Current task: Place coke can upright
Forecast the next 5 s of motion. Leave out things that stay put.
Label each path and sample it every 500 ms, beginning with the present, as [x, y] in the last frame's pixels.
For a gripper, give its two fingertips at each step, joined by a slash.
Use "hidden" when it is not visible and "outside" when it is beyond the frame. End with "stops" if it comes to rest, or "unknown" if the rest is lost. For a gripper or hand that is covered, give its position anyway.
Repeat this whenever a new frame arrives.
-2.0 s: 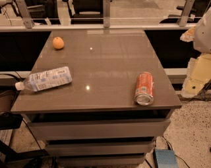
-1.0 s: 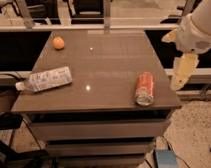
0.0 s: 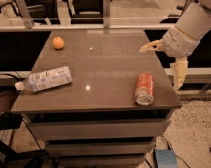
red coke can: [144, 89] [144, 89] [144, 89] [144, 89] [144, 89] [144, 89] [144, 89] [144, 89] [147, 89] [146, 88] [137, 85]
robot gripper: [140, 51]/[176, 90] [134, 53]/[174, 90] [129, 55]/[171, 91] [120, 65]/[170, 91] [118, 75]/[170, 89] [120, 77]/[173, 87] [123, 81]/[174, 89] [123, 85]/[169, 93] [131, 88]/[163, 93] [134, 89]/[157, 91] [125, 86]/[147, 87]

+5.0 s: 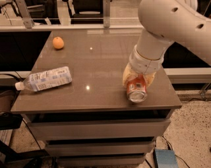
red coke can: [137, 85] [132, 81] [133, 81] [142, 87] [149, 81] [150, 72] [151, 64] [148, 60] [143, 60] [136, 63] [128, 64]
robot gripper: [125, 86]/[147, 87] [120, 83]/[144, 83] [119, 82]/[144, 82] [127, 84]/[149, 84] [135, 75]/[145, 73] [136, 67]/[145, 65] [137, 58]/[145, 56] [134, 57]/[141, 54] [129, 60]/[136, 55] [124, 64]/[130, 56] [117, 66]/[123, 57]

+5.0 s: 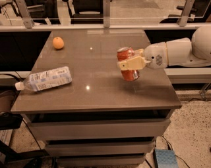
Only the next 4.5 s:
red coke can: [128, 64] [125, 64] [125, 64] [126, 65] [128, 68] [130, 71] [132, 73] stops
robot gripper: [117, 66]/[123, 57] [115, 66]/[121, 56] [115, 66]/[121, 56] [116, 68]/[122, 57] [119, 71]/[124, 60] [121, 75]/[126, 62] [123, 77]/[128, 65] [126, 81]/[129, 64] [131, 87]/[130, 61] [136, 94]/[131, 58]

